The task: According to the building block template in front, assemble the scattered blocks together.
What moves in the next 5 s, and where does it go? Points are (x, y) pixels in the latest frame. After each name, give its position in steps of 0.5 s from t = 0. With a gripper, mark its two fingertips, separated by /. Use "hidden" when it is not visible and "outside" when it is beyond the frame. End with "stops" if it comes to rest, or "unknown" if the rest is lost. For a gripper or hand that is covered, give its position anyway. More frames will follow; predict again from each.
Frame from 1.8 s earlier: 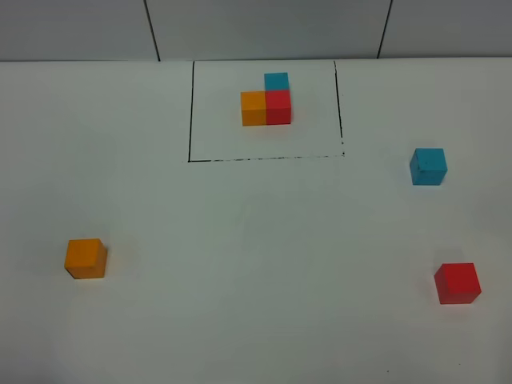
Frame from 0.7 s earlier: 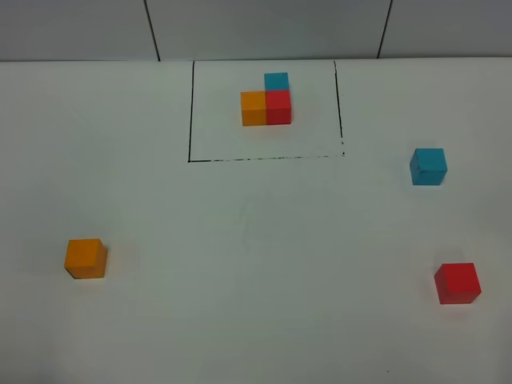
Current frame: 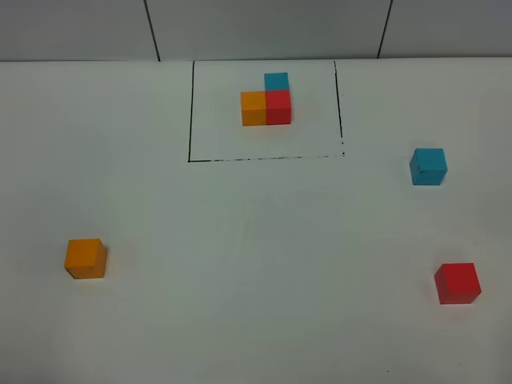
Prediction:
blue cube: (428, 166) (428, 166) (428, 166) (428, 166) (428, 166) (428, 166) (428, 166) (436, 153) (336, 168) (294, 175) (279, 181)
right gripper: outside outside outside (458, 160)/(507, 152) (424, 151)/(488, 142) (413, 164)/(476, 156) (403, 176)/(465, 168) (426, 164)/(459, 153) (342, 185)/(342, 161) (302, 191)/(301, 167) (286, 194)/(285, 171)

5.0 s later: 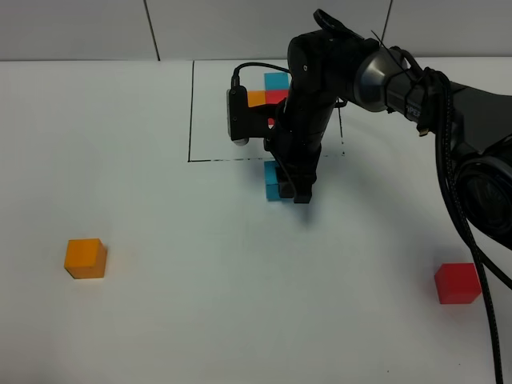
red cube: (458, 283) (458, 283) (458, 283) (458, 283) (458, 283) (458, 283) (458, 283) (458, 283) (458, 283) (455, 285) (443, 287)
right gripper: (286, 194)/(285, 171) (285, 194)/(284, 170) (284, 194)/(283, 170) (290, 186)/(289, 159) (298, 176)/(298, 146) (347, 189)/(357, 165) (433, 225)/(462, 215) (465, 257)/(510, 252) (446, 281)/(510, 276) (440, 290)/(492, 288) (430, 300)/(468, 299)

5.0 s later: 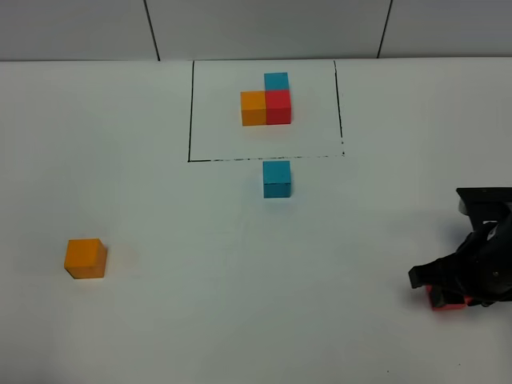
red cube: (449, 290) (381, 260) (313, 231) (280, 215) (280, 211) (280, 208) (278, 208) (278, 206) (278, 203) stops
right gripper: (436, 302)/(474, 302) (366, 273)/(404, 272) (296, 243)/(334, 242) (262, 227)/(299, 225) (262, 223)/(298, 220) (262, 220)/(298, 217) (261, 220)/(297, 216) stops

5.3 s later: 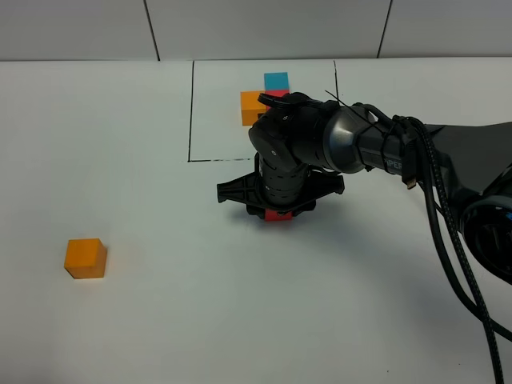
right gripper: (261, 216)/(296, 213) (256, 209)/(318, 206) (254, 181)/(338, 171) (353, 183)/(431, 170) outside outside outside outside outside outside outside

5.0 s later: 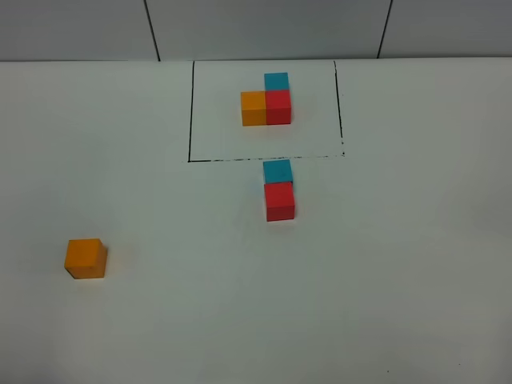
orange cube: (86, 258) (86, 258) (86, 258) (86, 258) (86, 258) (86, 258) (86, 258) (86, 258) (86, 259) (101, 249) (163, 196)
left gripper: outside outside outside outside outside outside (57, 263)/(11, 264) (102, 263)/(36, 264) (111, 265)/(53, 269) (112, 264)/(82, 261) (160, 216)/(154, 190)

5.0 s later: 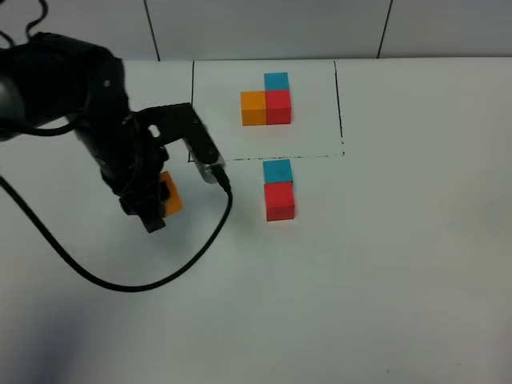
orange cube: (163, 196) (223, 203) (229, 207) (235, 212) (239, 208) (243, 204) (246, 202) (248, 202) stops
left gripper: (160, 216)/(154, 190) (216, 219)/(219, 195) (222, 223)/(225, 199) (228, 227)/(231, 204) (232, 223)/(234, 201) (236, 220)/(237, 198) (240, 218)/(240, 196) (242, 219)/(242, 196) stops

